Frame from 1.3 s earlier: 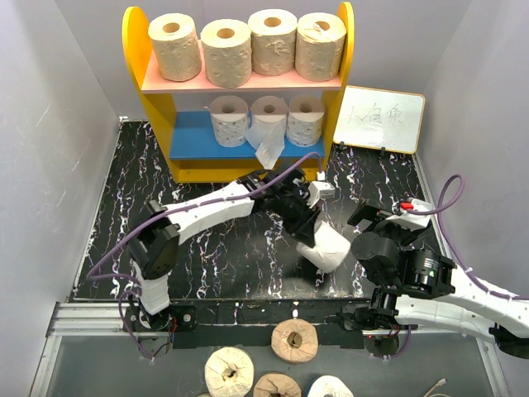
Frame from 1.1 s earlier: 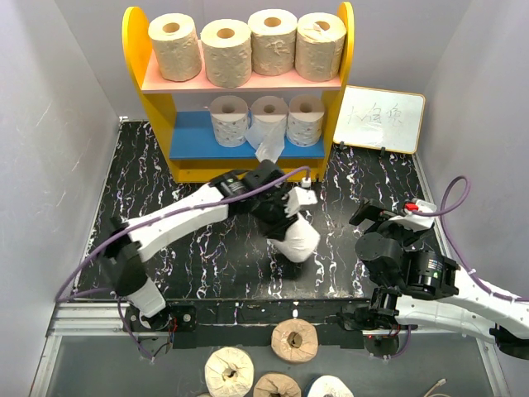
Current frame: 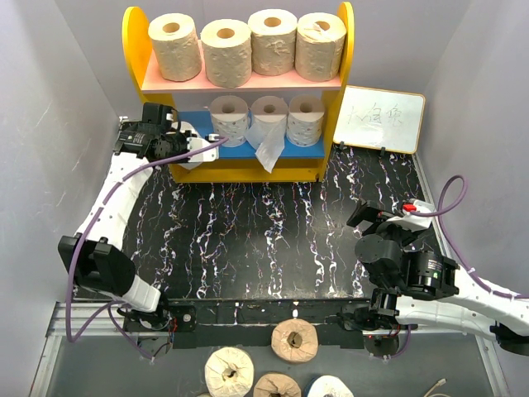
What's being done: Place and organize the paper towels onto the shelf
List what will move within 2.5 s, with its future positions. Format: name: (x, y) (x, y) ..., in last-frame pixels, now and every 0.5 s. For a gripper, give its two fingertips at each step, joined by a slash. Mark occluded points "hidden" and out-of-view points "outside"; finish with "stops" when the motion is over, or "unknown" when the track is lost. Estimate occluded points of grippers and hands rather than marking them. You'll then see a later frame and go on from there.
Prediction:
white paper towel roll: (185, 146) (189, 137) (192, 130) stops
robot's left gripper: (177, 148)/(178, 154) (183, 129)/(183, 135) (183, 122)/(183, 140) (169, 95)/(179, 128) (152, 137)/(182, 157) (134, 162)/(169, 168)
robot's right gripper: (361, 199)/(396, 211) (360, 199)/(396, 211) (359, 199)/(395, 211) (359, 198)/(395, 210) (363, 202)/(397, 213) (350, 203)/(386, 211)

